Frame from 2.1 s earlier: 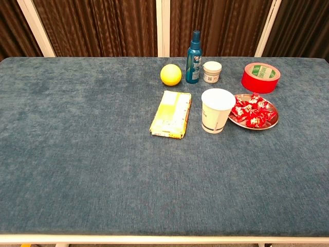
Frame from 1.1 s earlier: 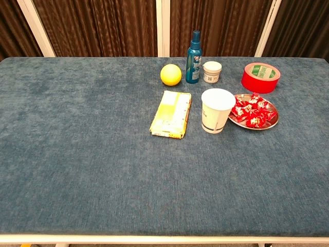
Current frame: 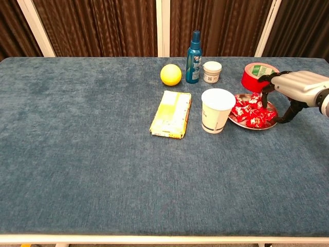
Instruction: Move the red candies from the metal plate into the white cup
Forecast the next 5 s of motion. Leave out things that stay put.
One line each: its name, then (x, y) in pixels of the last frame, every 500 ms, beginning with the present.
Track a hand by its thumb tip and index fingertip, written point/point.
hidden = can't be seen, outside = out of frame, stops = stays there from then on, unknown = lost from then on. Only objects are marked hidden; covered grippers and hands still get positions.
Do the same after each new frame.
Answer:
red wrapped candy: (267, 115) (263, 114) (262, 86) (229, 87) hidden hidden hidden hidden hidden hidden hidden
red wrapped candy: (256, 121) (256, 121) (256, 121) (256, 121) (256, 121) (256, 121) (256, 121) (256, 121) (259, 118) (249, 106) (228, 91)
right robot hand: (273, 119)/(265, 107) (267, 118)/(260, 110) (267, 89)/(261, 81) (233, 90)/(226, 83) (235, 86)/(218, 64) (278, 95)/(261, 74) (274, 116)/(262, 101) (266, 125)/(255, 112) (261, 122)/(257, 115) (249, 110)/(249, 105) (230, 94)/(231, 89)

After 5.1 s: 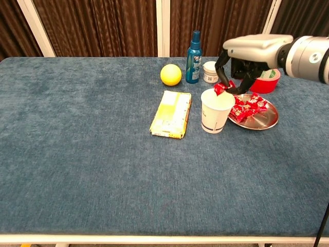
red wrapped candy: (250, 112) (250, 112) (250, 112) (250, 112) (250, 112) (249, 112) (248, 110) (246, 78) (221, 101) (215, 109) (215, 109)
right robot hand: (227, 91)/(228, 86) (226, 103)/(212, 84) (245, 91)/(225, 62) (263, 102)/(248, 79) (259, 119)/(248, 103) (252, 120)/(244, 108) (249, 115)/(245, 107) (248, 82)/(243, 74) (229, 94)/(220, 84) (246, 93)/(233, 78) (252, 107)/(239, 91)

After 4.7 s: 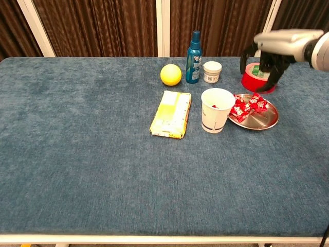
red wrapped candy: (239, 113) (239, 113) (238, 113) (239, 111) (237, 103) (218, 107) (214, 108) stops
red wrapped candy: (247, 108) (247, 108) (247, 108) (247, 108) (247, 108) (247, 108) (247, 108) (247, 108) (247, 108) (246, 101) (237, 68)
right robot hand: (257, 91)/(243, 73) (248, 117)/(237, 103) (243, 120)/(232, 104) (243, 118)/(235, 104) (243, 103)/(239, 94) (224, 97)/(218, 89) (243, 83)/(229, 68) (257, 101)/(246, 88) (253, 110)/(244, 100) (249, 102)/(245, 95) (240, 72)/(236, 63)

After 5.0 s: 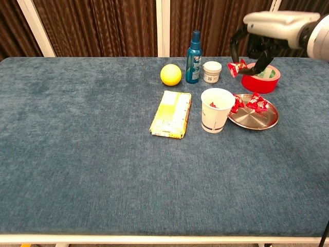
red wrapped candy: (237, 68) (215, 98) (210, 103) stops
red wrapped candy: (234, 107) (234, 107) (234, 107) (234, 107) (234, 107) (233, 96) (227, 84) (221, 96) (220, 108) stops
right robot hand: (240, 72)/(236, 63) (224, 91)/(214, 81) (240, 85)/(230, 72) (241, 104)/(234, 90) (235, 111)/(229, 97) (235, 100)/(230, 90) (230, 88)/(225, 79) (234, 86)/(222, 68) (251, 95)/(241, 78) (251, 107)/(246, 95) (244, 105)/(240, 97)

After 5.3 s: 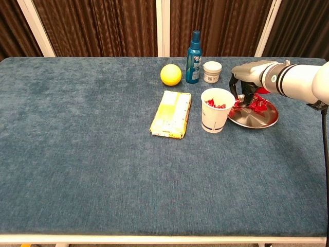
red wrapped candy: (238, 103) (237, 91) (227, 77) (218, 96) (219, 103) stops
red wrapped candy: (261, 105) (261, 105) (261, 105) (261, 105) (261, 105) (260, 108) (255, 111) (250, 113) (248, 112) (246, 110) (242, 92)
red wrapped candy: (254, 101) (254, 101) (254, 101) (254, 101) (254, 101) (252, 101) (248, 101) (247, 101) (247, 100) stops
right robot hand: (240, 104)/(236, 99) (239, 92)/(237, 87) (231, 78)/(228, 71) (240, 89)/(231, 80) (266, 93)/(254, 78) (270, 110)/(262, 98) (265, 115)/(257, 104) (261, 114)/(253, 104) (255, 114)/(246, 104) (249, 114)/(242, 105) (246, 97)/(238, 88)

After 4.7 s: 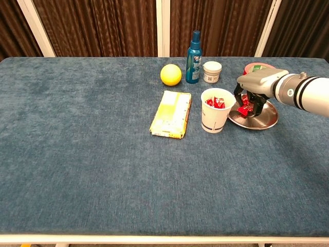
red wrapped candy: (245, 109) (240, 81) (220, 83) (210, 94) (209, 97) stops
red wrapped candy: (247, 101) (251, 102) (251, 102) (251, 102) (251, 102) (251, 102) (251, 101) (245, 94) (224, 92) (221, 101) (221, 103)
right robot hand: (248, 114)/(242, 105) (244, 86)/(236, 77) (224, 88)/(216, 79) (223, 88)/(211, 79) (264, 94)/(252, 78) (261, 108)/(252, 96) (254, 104)/(248, 97) (247, 97)/(242, 91) (225, 95)/(219, 88) (224, 94)/(212, 85) (290, 71)/(275, 58)

